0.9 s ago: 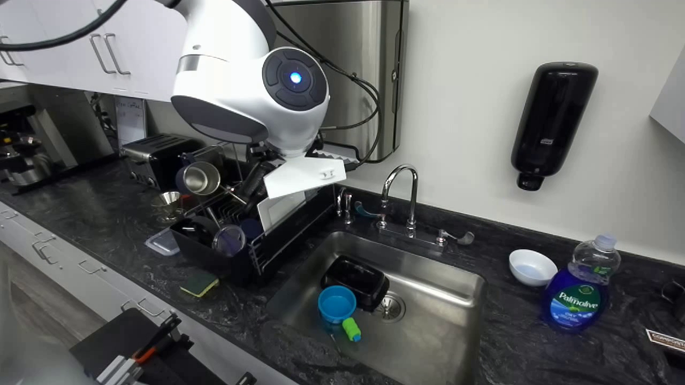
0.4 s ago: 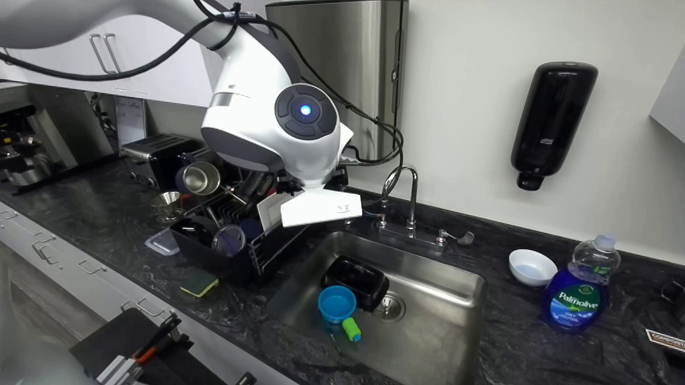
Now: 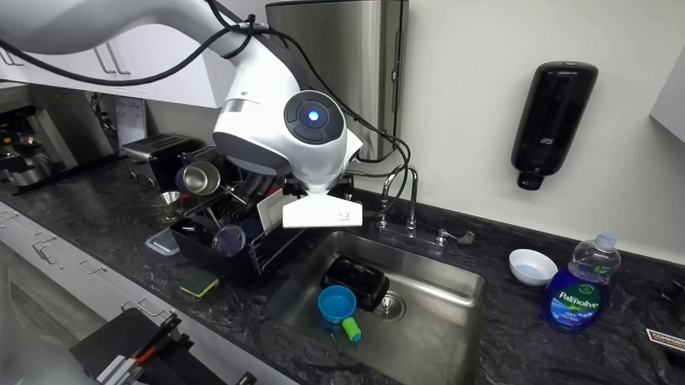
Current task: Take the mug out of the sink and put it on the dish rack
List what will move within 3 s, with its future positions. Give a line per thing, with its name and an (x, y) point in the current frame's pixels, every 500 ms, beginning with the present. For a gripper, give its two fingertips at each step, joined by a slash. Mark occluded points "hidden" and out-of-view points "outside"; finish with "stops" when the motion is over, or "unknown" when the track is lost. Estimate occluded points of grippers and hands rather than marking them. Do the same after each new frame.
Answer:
gripper: (338, 196)/(302, 198) (349, 202)/(313, 200) (354, 228)/(318, 222) (361, 239)/(324, 232) (363, 247)/(326, 240) (366, 260)/(327, 254) (362, 262)/(324, 257)

